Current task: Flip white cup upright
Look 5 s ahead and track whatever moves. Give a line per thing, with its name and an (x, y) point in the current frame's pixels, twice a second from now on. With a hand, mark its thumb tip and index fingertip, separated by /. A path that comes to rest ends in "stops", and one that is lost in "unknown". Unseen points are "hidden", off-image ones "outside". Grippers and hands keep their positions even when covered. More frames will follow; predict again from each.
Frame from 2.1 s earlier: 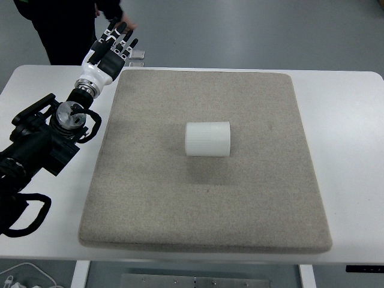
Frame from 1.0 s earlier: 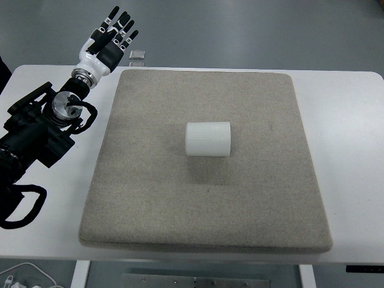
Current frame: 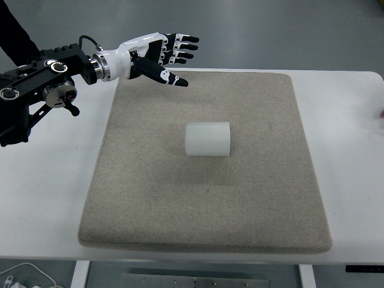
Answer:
white cup: (208, 139) (208, 139) (208, 139) (208, 139) (208, 139) (205, 139) (202, 139) (198, 112) (183, 86) (176, 64) (170, 66)
black and white robot hand: (187, 84)/(198, 40) (198, 121)/(220, 79) (199, 140)/(226, 103) (197, 151)/(228, 118) (202, 152)/(231, 120) (202, 154)/(230, 124) (203, 157)/(229, 128) (202, 128)/(224, 97) (188, 99)/(203, 65) (179, 73)/(190, 36) (172, 74)/(176, 33)

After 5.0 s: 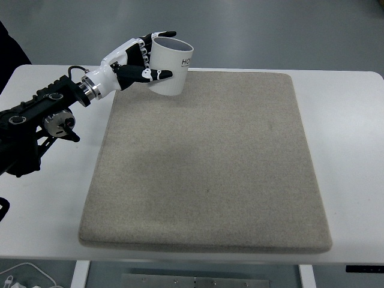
white cup: (170, 66) (175, 73) (182, 82) (185, 90) (184, 98) (182, 103) (183, 101) (183, 99) (180, 102) (179, 105) (178, 107)
black and white robot hand: (172, 74)/(176, 33) (182, 81)/(176, 41) (190, 90)/(183, 52) (193, 98)/(185, 61) (191, 105)/(184, 69) (189, 110)/(183, 75) (190, 108)/(184, 72) (190, 105)/(184, 68) (191, 101)/(182, 63) (192, 96)/(182, 56) (189, 69)/(176, 29)

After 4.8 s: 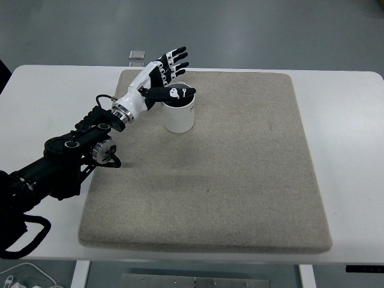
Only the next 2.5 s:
black and white robot hand: (196, 91)/(185, 48) (179, 35)/(161, 1) (118, 0)/(92, 0) (128, 3)/(108, 0) (126, 23)/(118, 23) (124, 33)/(118, 33)

